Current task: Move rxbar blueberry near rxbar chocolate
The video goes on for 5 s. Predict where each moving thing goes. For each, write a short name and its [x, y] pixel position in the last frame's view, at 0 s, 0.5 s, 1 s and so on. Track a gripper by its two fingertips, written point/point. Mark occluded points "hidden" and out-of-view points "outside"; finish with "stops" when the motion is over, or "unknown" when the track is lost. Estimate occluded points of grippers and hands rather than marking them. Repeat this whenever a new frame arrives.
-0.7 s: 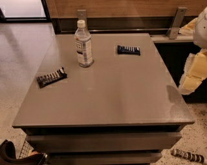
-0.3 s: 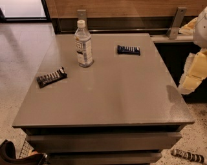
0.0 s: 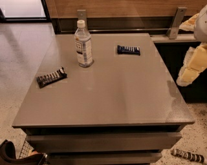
robot gripper: [180, 84]/[180, 27] [167, 63]/[171, 16] [160, 57]/[167, 16] [155, 58]/[165, 22] [150, 59]/[164, 27] [146, 57]/[158, 28] [142, 55]/[153, 29] [138, 53]/[148, 29] [135, 54]/[146, 31] [131, 57]/[143, 36] [128, 59]/[137, 40]

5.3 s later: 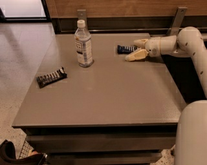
blue rxbar blueberry: [129, 50] [125, 51] [124, 52] [124, 51] [124, 51] [124, 51] [126, 47] [127, 42] [125, 42] [111, 48] [94, 56]
robot gripper: [126, 59]/[134, 42] [124, 56]/[127, 47] [123, 55]/[126, 47] [123, 54]/[125, 47] [123, 54]/[125, 47] [123, 54]/[125, 47] [125, 50]/[128, 41] [126, 46]/[130, 35] [123, 46]/[128, 34] [111, 53]/[114, 40] [94, 60]/[95, 48]

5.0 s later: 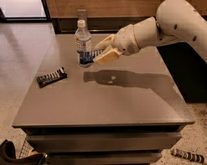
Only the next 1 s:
blue rxbar blueberry: [94, 56] [84, 61] [79, 64]
robot gripper: [94, 60]/[95, 48] [85, 65]/[85, 52] [81, 68]/[80, 55]

